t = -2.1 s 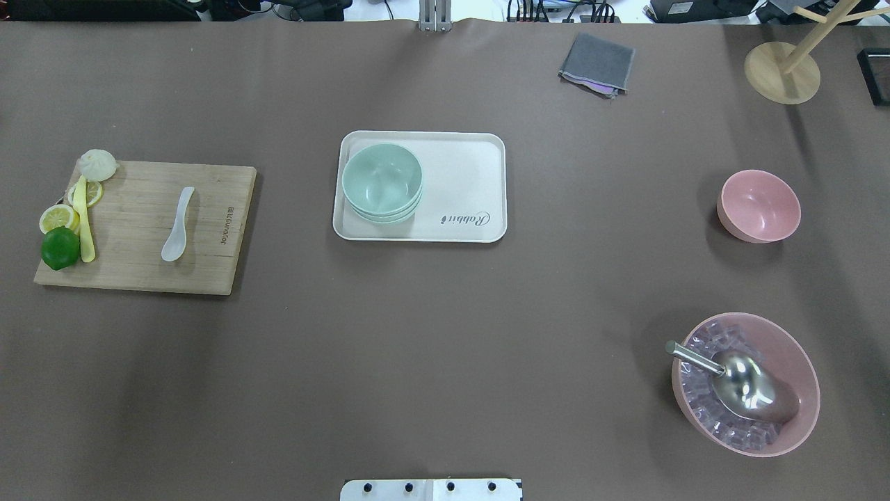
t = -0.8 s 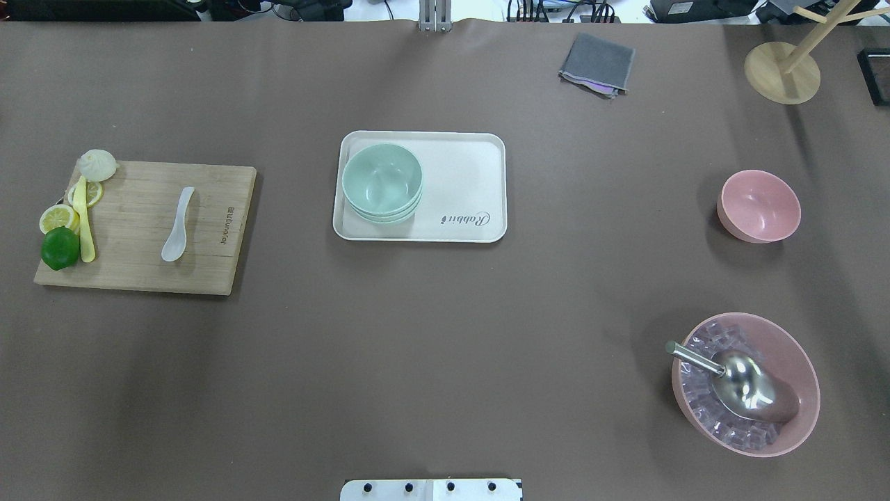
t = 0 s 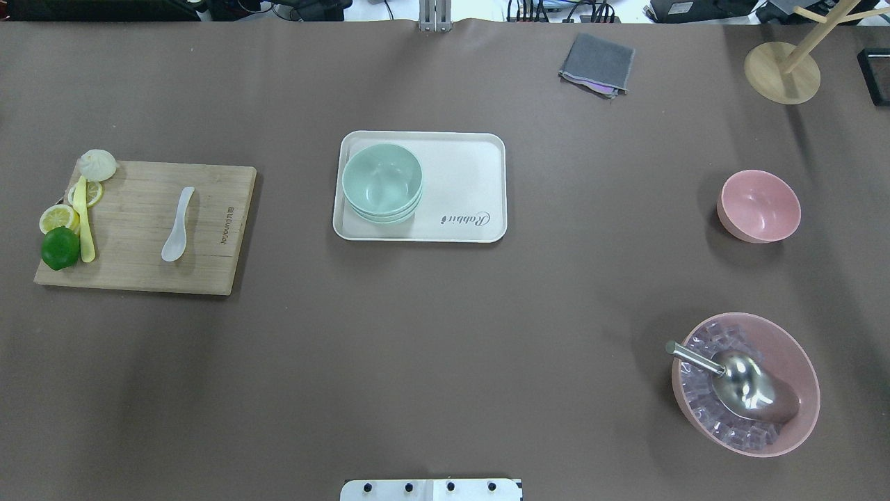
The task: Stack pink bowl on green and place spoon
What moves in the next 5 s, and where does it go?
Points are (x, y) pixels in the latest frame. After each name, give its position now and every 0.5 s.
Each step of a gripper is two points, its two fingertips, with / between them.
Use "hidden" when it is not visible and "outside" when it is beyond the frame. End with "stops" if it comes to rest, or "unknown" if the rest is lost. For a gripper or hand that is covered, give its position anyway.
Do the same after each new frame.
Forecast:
robot's right gripper: outside outside outside outside outside outside outside (855, 175)/outside (790, 175)/(834, 175) (770, 190)/(812, 191) (773, 202)/(806, 203)

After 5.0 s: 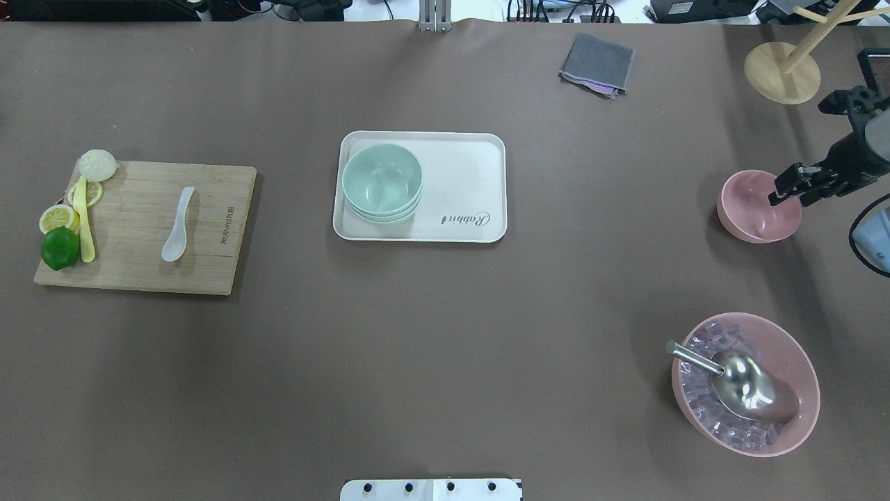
small pink bowl: (759, 206) (753, 206) (738, 174) (712, 133) (696, 119) (681, 106) (675, 106) stops
robot's left gripper: outside outside/(20, 128) (57, 148)/(109, 148) (128, 171)/(179, 171) (149, 190)/(199, 192) (156, 195)/(203, 197) (163, 200)/(204, 202) (168, 207)/(195, 208) stops
robot's right gripper: (772, 202)/(807, 203) (780, 202)/(781, 202) (767, 171)/(769, 171) (741, 136)/(742, 136) (722, 120)/(724, 121) (712, 115)/(713, 115) (708, 118)/(710, 119) stops

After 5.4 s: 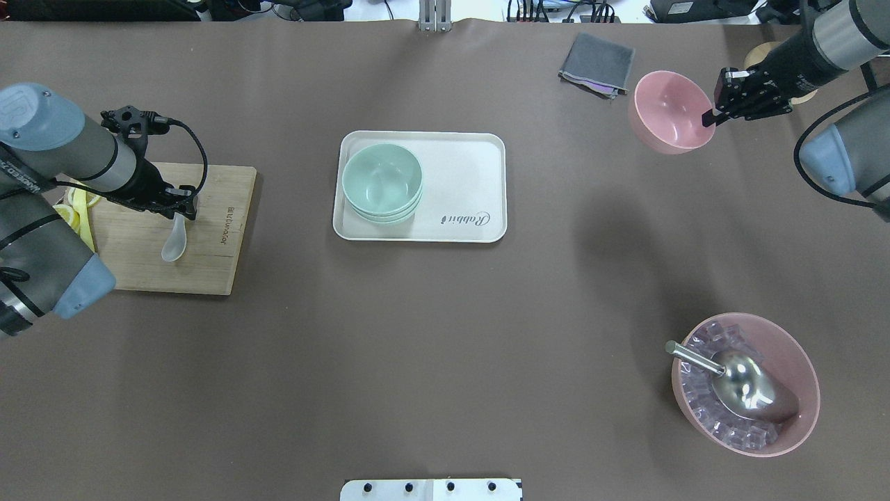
small pink bowl: (672, 113) (672, 113) (672, 114) (672, 114) (666, 113) (625, 103) (535, 108) (431, 127) (381, 143) (377, 151) (375, 161)
white ceramic spoon: (177, 228) (177, 228) (177, 228) (177, 228) (179, 226) (174, 222) (168, 215) (164, 210) stops
robot's left gripper: (171, 212)/(192, 213) (173, 215)/(193, 215) (172, 218)/(192, 219) (170, 219)/(190, 220) (177, 216)/(188, 217) (175, 216)/(185, 216) (167, 202)/(178, 202) (163, 198)/(174, 198) stops
robot's right gripper: (705, 123)/(707, 124) (705, 124)/(707, 125) (706, 125)/(707, 125) (706, 125)/(708, 126) (706, 125)/(708, 126) (690, 116)/(692, 117) (566, 122)/(568, 123) (463, 146)/(465, 146) (423, 157)/(426, 158) (417, 169)/(420, 170) (414, 181)/(416, 183)

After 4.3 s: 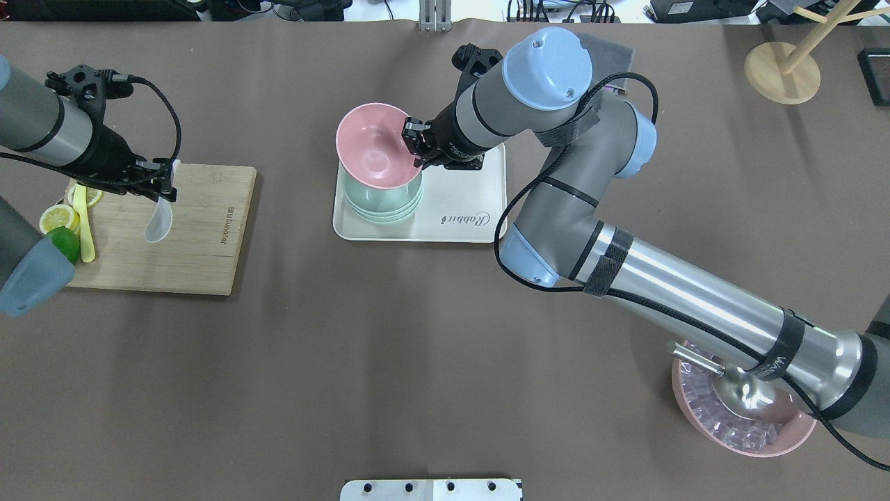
small pink bowl: (378, 146) (376, 157) (375, 161) (377, 163) (380, 170) stops
white ceramic spoon: (161, 207) (162, 206) (163, 206) (163, 206) (180, 193) (231, 158) (324, 148) (369, 153) (380, 159) stops
robot's left gripper: (161, 195)/(172, 195) (161, 195)/(172, 195) (161, 195)/(172, 195) (161, 196)/(172, 195) (166, 192)/(177, 192) (228, 151)/(239, 150) (326, 133)/(335, 132) (365, 143)/(375, 142) (365, 143)/(391, 141) (331, 145)/(380, 141) (189, 112)/(247, 113)
robot's right gripper: (419, 162)/(421, 163) (415, 178)/(417, 180) (414, 182)/(416, 183) (418, 182)/(420, 184) (409, 168)/(445, 189) (417, 147)/(462, 174) (483, 134)/(529, 156) (512, 129)/(557, 149) (517, 132)/(561, 152) (538, 123)/(583, 142) (667, 107)/(717, 114)

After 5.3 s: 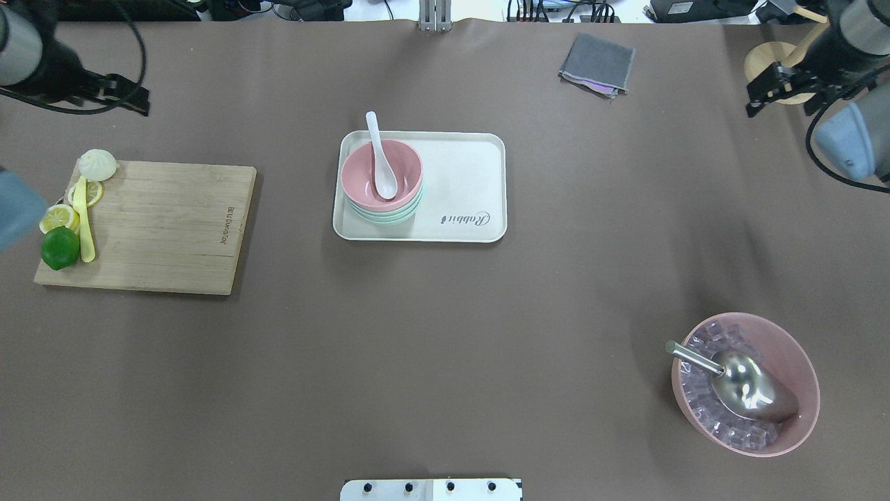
robot's left gripper: (82, 98)/(143, 108) outside outside outside outside outside outside stops
robot's right gripper: (752, 114)/(806, 112) outside outside outside outside outside outside stops

